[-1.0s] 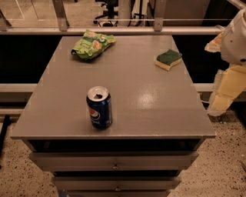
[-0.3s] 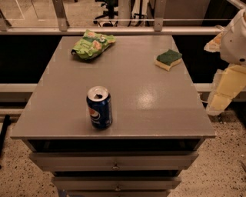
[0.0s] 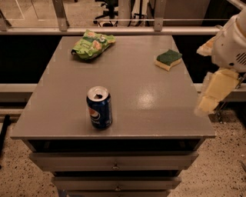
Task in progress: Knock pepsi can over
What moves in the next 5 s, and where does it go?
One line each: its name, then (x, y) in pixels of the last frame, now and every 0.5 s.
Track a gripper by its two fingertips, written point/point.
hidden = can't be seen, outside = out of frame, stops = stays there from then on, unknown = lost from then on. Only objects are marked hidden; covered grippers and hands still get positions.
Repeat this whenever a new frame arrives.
blue pepsi can: (100, 108) (100, 108) (100, 108) (100, 108) (100, 108) (100, 108) (100, 108) (99, 106) (99, 101) (101, 88) (103, 82)
white gripper with yellow fingers: (199, 113)/(198, 52) (158, 116)/(171, 65) (135, 111)/(157, 67) (120, 109)/(146, 68) (110, 114)/(137, 73) (99, 120)/(127, 78) (92, 122)/(120, 82) (90, 120)/(118, 81) (91, 112)/(121, 75) (87, 93)/(121, 62) (81, 80)/(117, 52)

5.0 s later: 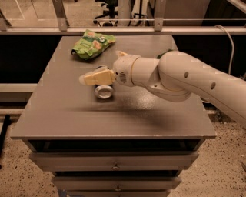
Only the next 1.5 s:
blue pepsi can: (103, 82) (106, 82) (110, 82) (112, 82)
white gripper with yellow fingers: (81, 80)/(117, 52) (93, 81)/(128, 53) (117, 84)/(150, 52) (135, 86)/(164, 52)

